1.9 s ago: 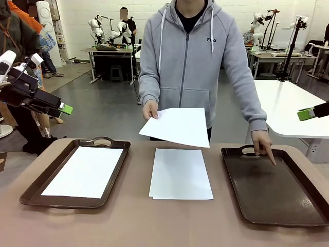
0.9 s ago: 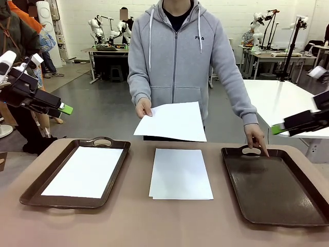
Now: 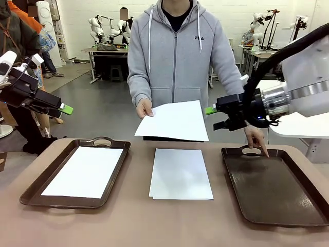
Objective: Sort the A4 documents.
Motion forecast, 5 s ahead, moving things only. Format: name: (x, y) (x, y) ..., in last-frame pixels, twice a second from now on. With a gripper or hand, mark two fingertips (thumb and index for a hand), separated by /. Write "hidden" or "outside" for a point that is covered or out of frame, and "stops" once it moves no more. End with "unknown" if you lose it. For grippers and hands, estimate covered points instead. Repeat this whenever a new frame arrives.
white A4 sheet: (175, 121) (174, 122) (173, 122) (173, 123) (172, 123) (171, 123) (171, 124) (170, 126) (175, 128) (180, 131) (193, 137)
hand on the left: (152, 116)/(148, 119) (152, 117)/(147, 120) (150, 117)/(146, 120) (150, 118)/(145, 121) (150, 117)/(145, 120) (150, 116)/(145, 120) (149, 115)/(145, 120) (149, 114)/(144, 120) (149, 122)/(144, 127) (149, 129)/(144, 133) (147, 134)/(142, 138)
robot's right gripper: (213, 127)/(205, 113) (194, 132)/(188, 115) (191, 132)/(187, 113) (189, 134)/(186, 114) (185, 129)/(184, 115) (183, 125)/(183, 121) (183, 124)/(183, 123) stops

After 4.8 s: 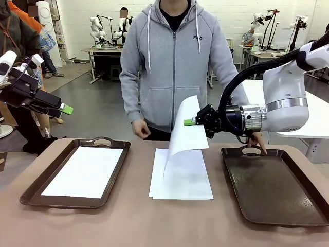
white A4 sheet: (182, 132) (209, 145) (236, 158) (252, 167) (259, 172) (264, 175) (265, 177) (266, 179) (266, 180) (267, 180) (266, 183)
hand on the left: (149, 133)/(144, 137) (145, 136)/(140, 140) (141, 139)/(136, 142) stops
hand on the right: (250, 146)/(266, 154) (250, 143)/(266, 151) (251, 139)/(265, 149) (250, 139)/(265, 148) (249, 140)/(265, 148) (249, 141)/(265, 147) (249, 140)/(265, 147) stops
robot's right gripper: (184, 124)/(184, 124) (200, 128)/(200, 127) (243, 151)/(243, 151) (249, 158)/(249, 157) (262, 162)/(262, 162) (277, 175)/(277, 175) (281, 177)/(281, 177) (278, 178)/(278, 178) (277, 178)/(275, 176) (283, 179)/(273, 172) (298, 178)/(281, 167)

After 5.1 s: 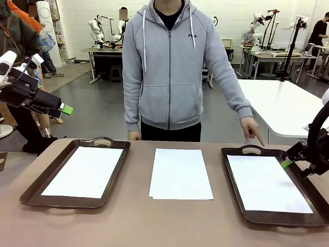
hand on the left: (140, 139)/(136, 142) (139, 139)/(135, 142) (139, 139)/(135, 141) (139, 139)/(135, 141) (139, 139)/(136, 141) (140, 139)/(136, 141) (140, 139)/(136, 142) (141, 139)/(137, 142) (142, 139)/(137, 142) (144, 142)/(140, 143) (149, 145)/(143, 146)
hand on the right: (247, 138)/(264, 146) (240, 128)/(247, 131) (219, 132)/(224, 134) (205, 137)/(210, 139) (209, 140)/(213, 141) (211, 142)/(214, 142) (204, 141)/(209, 144) (201, 136)/(205, 141) (201, 139)/(205, 142) (200, 140)/(204, 142) (199, 139)/(202, 142)
robot's right gripper: (299, 178)/(283, 168) (304, 178)/(285, 167) (304, 178)/(285, 167) (304, 178)/(285, 167) (304, 178)/(285, 166) (294, 134)/(278, 135) (273, 98)/(265, 104) (278, 105)/(278, 109) (284, 112)/(285, 113) (276, 115)/(274, 110) (277, 114)/(275, 109)

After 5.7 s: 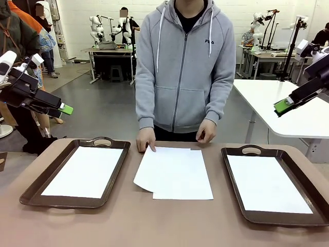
white A4 sheet: (168, 169) (171, 143) (175, 127) (176, 129) (187, 128) (179, 124) (179, 123) (181, 122) (183, 121) (182, 120) (176, 115)
hand on the left: (155, 151)/(147, 150) (159, 128)/(153, 129) (161, 118)/(155, 120) (160, 118)/(155, 120) (160, 114)/(158, 118) (161, 115)/(155, 118) (138, 123)/(128, 127) (105, 134)/(89, 139) (105, 131)/(88, 138) (103, 131)/(86, 138) (101, 131)/(84, 138)
hand on the right: (197, 138)/(199, 142) (197, 128)/(200, 134) (199, 120)/(203, 122) (200, 122)/(204, 124) (195, 121)/(203, 123) (196, 121)/(202, 122) (197, 121)/(204, 122) (201, 120)/(208, 122) (203, 120)/(209, 122) (200, 117)/(207, 120) (195, 113)/(203, 116)

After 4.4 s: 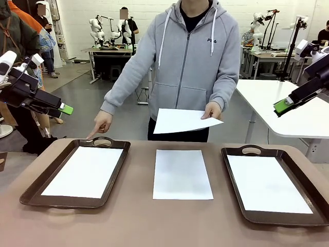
white A4 sheet: (183, 121) (177, 115) (175, 113) (175, 112) (175, 112) (174, 113) (173, 113) (172, 113) (171, 113) (173, 114) (175, 121)
hand on the right: (202, 118)/(208, 120) (196, 114)/(203, 116) (194, 112)/(202, 115) (194, 111)/(202, 114) (194, 111)/(201, 114) (193, 111)/(201, 114) (192, 112)/(200, 115) (191, 112)/(199, 115) (191, 112)/(198, 115) (191, 111)/(198, 114) (191, 109)/(198, 112)
robot's left gripper: (71, 112)/(61, 115) (71, 112)/(61, 115) (77, 113)/(68, 119) (107, 101)/(106, 115) (123, 97)/(125, 115) (137, 96)/(140, 115) (154, 99)/(156, 119) (155, 98)/(157, 118) (157, 104)/(158, 115) (157, 110)/(157, 111) (157, 114)/(157, 114)

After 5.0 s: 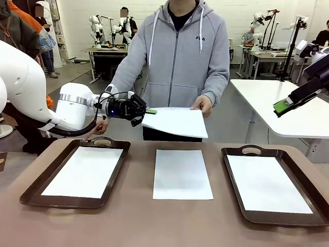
white A4 sheet: (175, 121) (171, 130) (170, 130) (165, 132) (144, 140) (123, 148) (108, 156) (101, 164) (95, 167) (89, 167) (88, 167)
hand on the right: (191, 109)/(198, 112) (197, 110)/(199, 116) (199, 113)/(200, 118) (200, 116)/(201, 120) (201, 124)/(203, 128) (202, 132)/(205, 136) (203, 137)/(206, 141) stops
robot's left gripper: (157, 114)/(157, 114) (156, 115)/(156, 115) (156, 115)/(156, 115) (156, 115)/(156, 115) (154, 115)/(154, 116) (125, 121)/(125, 121) (102, 140)/(102, 140) (93, 150)/(93, 150) (83, 152)/(82, 152) (78, 153)/(78, 153) (78, 155)/(77, 155)

